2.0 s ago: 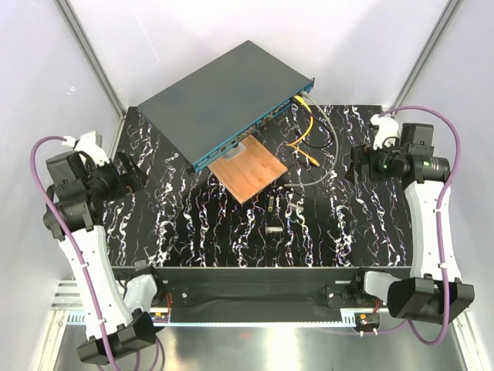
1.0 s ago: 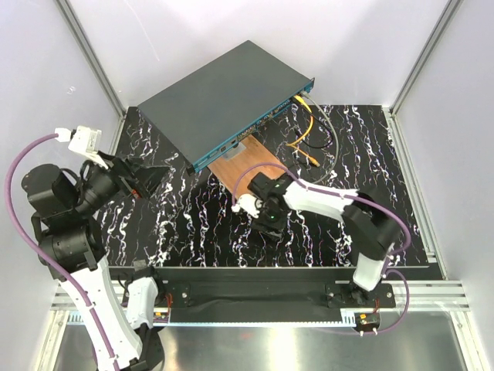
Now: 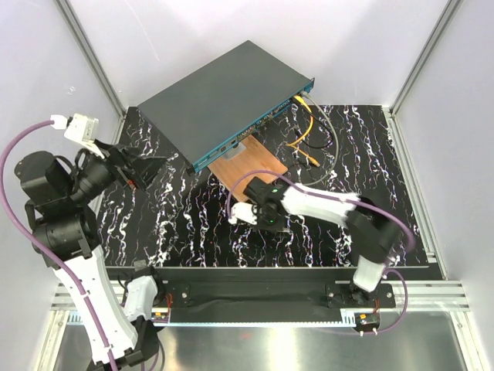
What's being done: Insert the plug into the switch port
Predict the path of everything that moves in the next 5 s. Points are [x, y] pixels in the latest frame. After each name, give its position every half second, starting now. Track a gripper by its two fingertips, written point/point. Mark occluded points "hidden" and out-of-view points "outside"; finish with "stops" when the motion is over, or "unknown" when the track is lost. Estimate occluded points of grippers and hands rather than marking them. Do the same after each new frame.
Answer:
small silver transceiver plug: [281, 230] [273, 191] [269, 165] [262, 170] [262, 167] [260, 167] [261, 162] [254, 154] [260, 169] [263, 166] [264, 165]
robot's left gripper: [140, 148]/[165, 156] [167, 145]/[185, 164] [227, 149]/[231, 182] [259, 152]/[260, 176] [265, 162]/[264, 185] [266, 166]/[265, 178] [266, 171]/[266, 171] [247, 155]/[247, 155] [255, 166]/[255, 166] [256, 157]/[256, 157] [257, 156]/[257, 156]
robot's right gripper: [274, 228]/[274, 228] [269, 185]/[269, 185] [269, 154]/[269, 154] [261, 158]/[261, 158] [262, 156]/[262, 156] [259, 157]/[259, 157] [257, 169]/[265, 140] [286, 168]/[303, 139] [283, 187]/[293, 170] [275, 181]/[284, 164] [268, 175]/[274, 163]

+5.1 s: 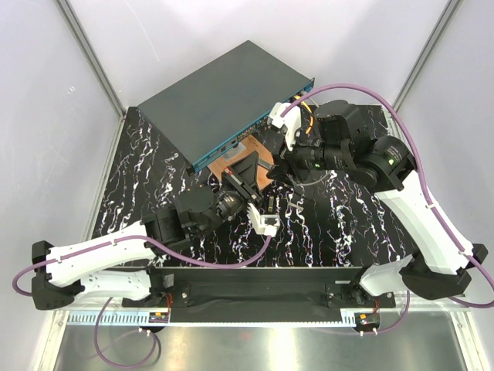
small silver transceiver plug: [265, 165] [266, 165] [271, 162] [303, 137] [293, 129] [287, 122] [281, 123] stops
robot's left gripper: [257, 156]/[257, 156] [259, 157]/[259, 157] [258, 145]/[258, 163] [206, 80]/[227, 100] [222, 110]/[236, 115] [221, 108]/[233, 112] [221, 104]/[233, 108] stops
robot's right gripper: [268, 174]/[274, 162] [269, 168]/[270, 167] [278, 166]/[278, 166] [311, 144]/[311, 144] [297, 137]/[297, 137] [291, 127]/[291, 127] [286, 129]/[286, 129] stops

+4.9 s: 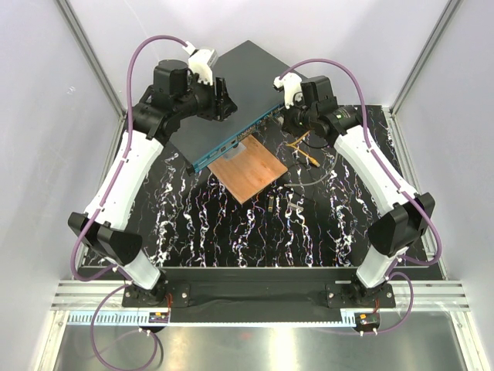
robot's right gripper: [286, 127]/[286, 127] [286, 125]/[286, 125] [284, 125]/[284, 125] [285, 126]/[285, 126] [285, 125]/[285, 125] [287, 123]/[287, 123] [285, 125]/[285, 125] [284, 123]/[284, 123] [281, 121]/[281, 121] stops

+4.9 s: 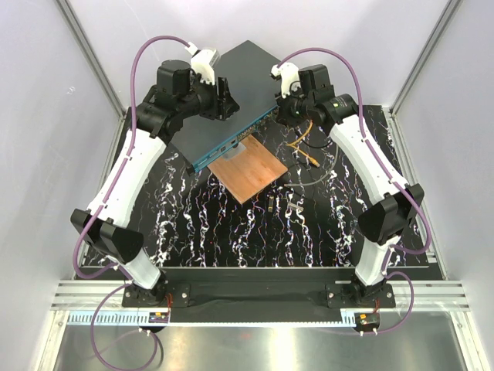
robot's left gripper: [225, 103]/[238, 106] [225, 103]/[238, 106] [226, 104]/[238, 108] [226, 104]/[238, 108] [226, 104]/[238, 107] [225, 104]/[238, 107] [225, 104]/[237, 107] [221, 105]/[235, 109] [207, 113]/[224, 121] [216, 123]/[230, 138] [218, 123]/[230, 140]
robot's right gripper: [279, 119]/[280, 118] [274, 118]/[280, 114] [274, 118]/[287, 109] [287, 121]/[288, 120] [281, 119]/[283, 118] [279, 118]/[279, 118] [277, 118]/[277, 118] [274, 126]/[281, 122] [296, 180]/[305, 168] [301, 200]/[307, 194] [288, 197]/[293, 189]

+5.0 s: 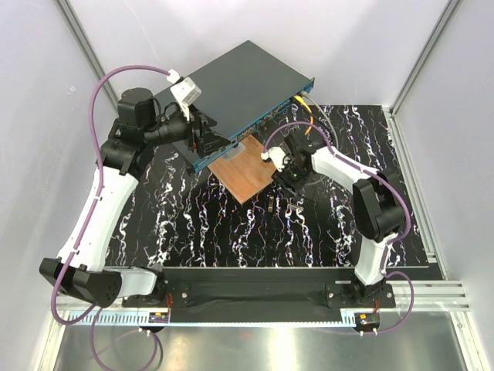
small silver transceiver plug: [296, 206] [296, 207] [297, 208] [314, 153] [316, 122] [313, 117] hidden [294, 138] [292, 159] [290, 172] [291, 174]
robot's left gripper: [218, 123]/[230, 140] [217, 124]/[230, 141] [217, 126]/[230, 144] [229, 121]/[242, 144] [282, 124]/[298, 148] [295, 120]/[309, 136] [305, 125]/[308, 129] [288, 137]/[290, 139] [284, 168]/[284, 171] [283, 176]/[282, 179] [284, 178]/[284, 180]
robot's right gripper: [288, 197]/[293, 189] [286, 207]/[292, 198] [291, 206]/[291, 206] [319, 137]/[319, 137] [324, 103]/[324, 103] [317, 106]/[317, 106] [314, 108]/[314, 108] [303, 142]/[316, 130] [301, 184]/[302, 161] [295, 183]/[295, 169] [294, 177]/[294, 172]

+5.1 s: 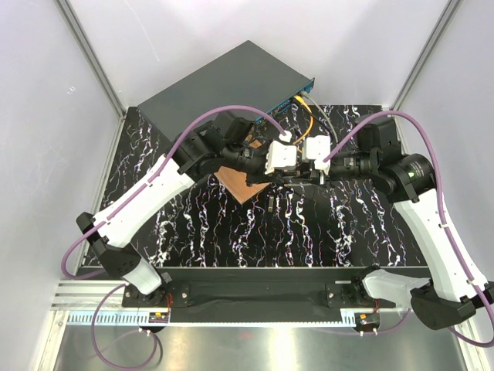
small silver transceiver plug: [291, 174] [284, 167] [292, 145] [293, 123] [291, 119] [290, 117] stops
robot's left gripper: [284, 178]/[284, 180] [279, 158]/[279, 181] [222, 100]/[237, 113] [219, 106]/[234, 114] [221, 110]/[236, 116] stops
robot's right gripper: [294, 177]/[294, 172] [291, 168]/[291, 168] [296, 148]/[296, 148] [296, 126]/[296, 126] [295, 123]/[295, 123] [292, 119]/[292, 119] [290, 121]/[290, 121] [290, 119]/[290, 119] stops

